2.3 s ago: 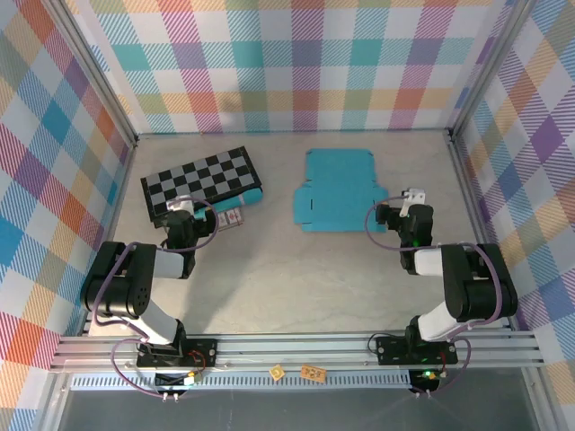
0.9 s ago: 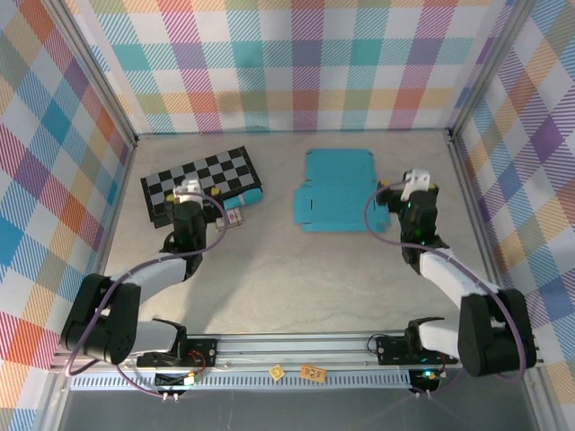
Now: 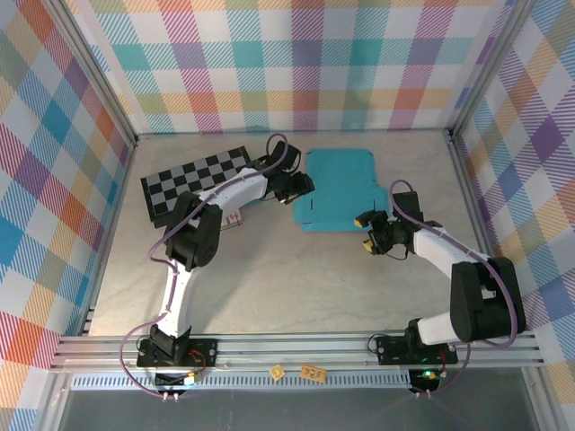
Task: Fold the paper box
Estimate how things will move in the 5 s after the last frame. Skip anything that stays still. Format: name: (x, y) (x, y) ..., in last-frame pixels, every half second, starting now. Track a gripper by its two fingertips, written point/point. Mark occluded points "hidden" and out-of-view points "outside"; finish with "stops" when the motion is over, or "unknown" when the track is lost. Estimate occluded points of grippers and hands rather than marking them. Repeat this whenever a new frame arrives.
teal and white paper box: (341, 191) (341, 192) (341, 190) (338, 185) (337, 177) (345, 163) (358, 155) (362, 159) (370, 163) (373, 167) (367, 181)
robot's left gripper: (298, 196)/(309, 190) (294, 191)/(304, 185) (295, 196)/(304, 191) (296, 197)/(301, 194) (294, 199)/(303, 193) (284, 173)/(300, 162) (290, 171)/(305, 171) (310, 158)/(325, 169) (327, 162)/(340, 178) (332, 159)/(341, 168) (337, 156)/(337, 157)
robot's right gripper: (357, 224)/(364, 241) (352, 218)/(356, 233) (351, 219)/(353, 232) (351, 211)/(352, 220) (353, 205)/(353, 206) (362, 171)/(362, 171) (379, 139)/(379, 139) (380, 147)/(380, 148) (385, 140)/(385, 140) (384, 142)/(384, 142) (395, 113)/(398, 137)

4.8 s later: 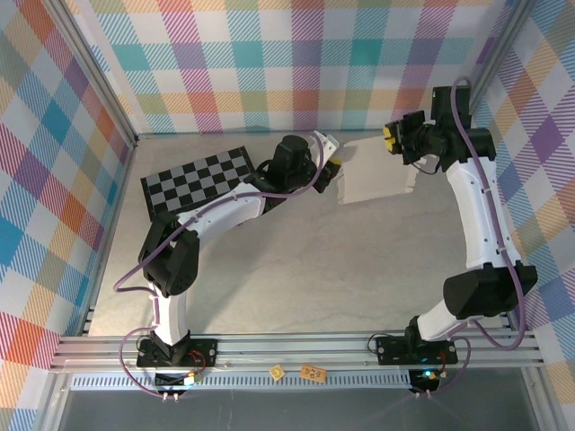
teal and white paper box: (376, 169) (355, 199) (335, 228) (332, 232) (332, 232) (333, 232) (338, 232) (336, 230) (336, 229) (336, 228) (341, 223)
robot's left gripper: (338, 162)/(338, 163) (314, 174)/(315, 174) (288, 221)/(289, 221) (291, 215)/(292, 215) (292, 215)/(292, 215) (292, 215)/(292, 215) (284, 201)/(296, 202) (285, 182)/(294, 173) (295, 195)/(303, 185) (307, 190)/(313, 182) (294, 186)/(303, 175)
robot's right gripper: (387, 132)/(388, 139) (405, 102)/(409, 130) (353, 158)/(359, 178) (334, 176)/(338, 192) (332, 176)/(335, 186) (333, 179)/(334, 186) (334, 184)/(334, 184) (334, 181)/(335, 182) (334, 182)/(334, 182) (335, 183)/(335, 183) (343, 179)/(343, 179)

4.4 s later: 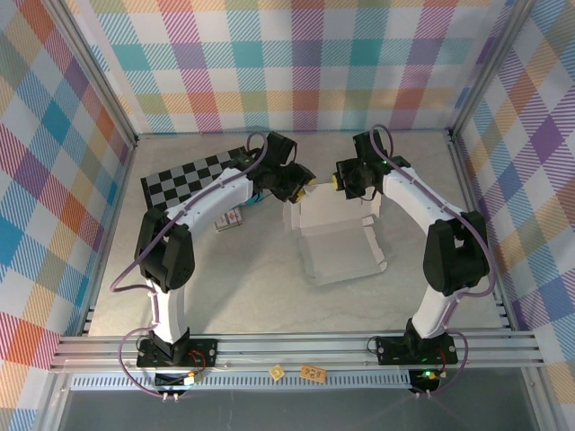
teal and white paper box: (335, 229) (340, 224) (344, 219) (347, 215) (345, 214) (347, 213) (350, 215) (353, 216) (349, 221) (341, 219) (340, 224)
robot's left gripper: (304, 193)/(312, 183) (306, 184)/(315, 172) (271, 204)/(271, 204) (295, 209)/(295, 208) (302, 207)/(304, 203) (304, 210)/(306, 204) (306, 217)/(312, 209) (305, 220)/(316, 213) (293, 223)/(308, 218) (267, 218)/(281, 213) (268, 213)/(273, 213)
robot's right gripper: (335, 182)/(335, 183) (340, 179)/(340, 180) (354, 176)/(354, 176) (366, 172)/(366, 173) (366, 171)/(366, 172) (365, 170)/(365, 170) (365, 169)/(365, 170) (364, 169)/(364, 169) (361, 173)/(361, 174) (346, 169)/(346, 170) (328, 178)/(328, 179)

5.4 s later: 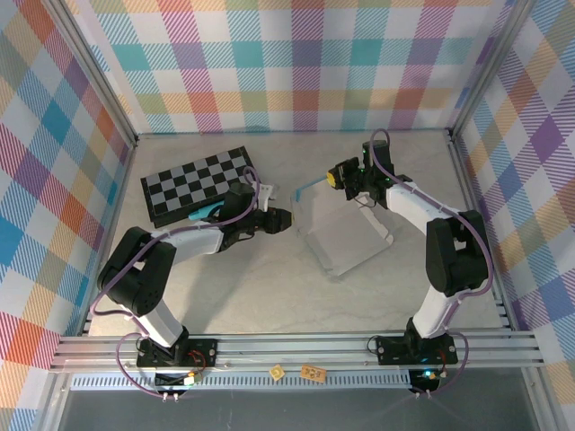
teal and white paper box: (341, 223) (341, 221) (342, 221) (343, 224) (341, 223) (336, 212) stops
robot's left gripper: (286, 216)/(293, 217) (291, 211)/(300, 213) (295, 210)/(303, 212) (297, 210)/(307, 213) (297, 215)/(308, 218) (288, 212)/(300, 216) (288, 209)/(298, 212) (288, 204)/(295, 206) stops

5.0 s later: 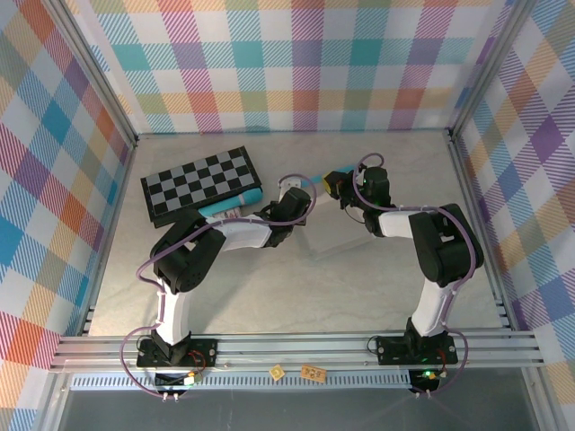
teal and white paper box: (332, 212) (332, 212) (332, 207) (326, 200) stops
robot's left gripper: (290, 202)/(294, 202) (291, 200)/(291, 200) (289, 197)/(290, 197) (282, 185)/(283, 185) (280, 192)/(281, 192) (281, 193)/(282, 193) (282, 193)/(282, 193) (283, 189)/(283, 189) stops
robot's right gripper: (322, 178)/(322, 178) (321, 179)/(321, 179) (320, 169)/(324, 183) (358, 116)/(369, 133) (347, 141)/(358, 151) (342, 146)/(352, 154) (333, 154)/(339, 160) (339, 150)/(352, 161) (353, 188)/(363, 195) (354, 191)/(364, 195) (349, 186)/(355, 189)

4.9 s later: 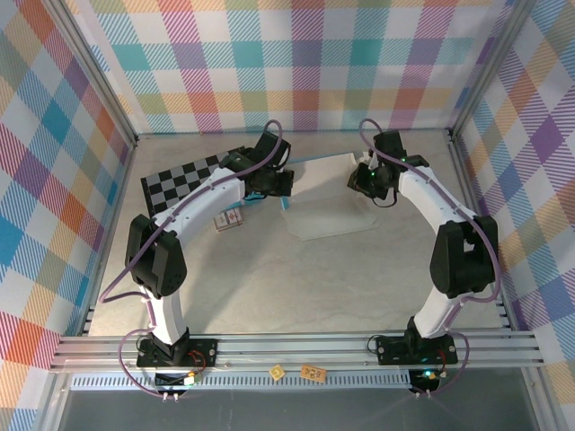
teal and white paper box: (328, 196) (327, 195) (326, 185) (322, 166) (318, 159) (317, 158) (316, 157) (317, 156) (318, 156) stops
robot's left gripper: (284, 187)/(285, 187) (284, 187)/(285, 187) (287, 177)/(287, 177) (284, 157)/(285, 157) (289, 157)/(290, 157) (290, 157)/(290, 157) (290, 157)/(291, 157) (289, 157)/(290, 157) (286, 162)/(287, 162) (288, 166)/(289, 166) (290, 166)/(290, 166)
robot's right gripper: (351, 186)/(356, 189) (339, 188)/(344, 190) (348, 159)/(357, 164) (401, 117)/(406, 123) (368, 130)/(371, 134) (360, 132)/(362, 135) (354, 130)/(358, 132) (346, 132)/(353, 132) (345, 137)/(347, 137) (348, 140)/(348, 140) (349, 141)/(350, 141)

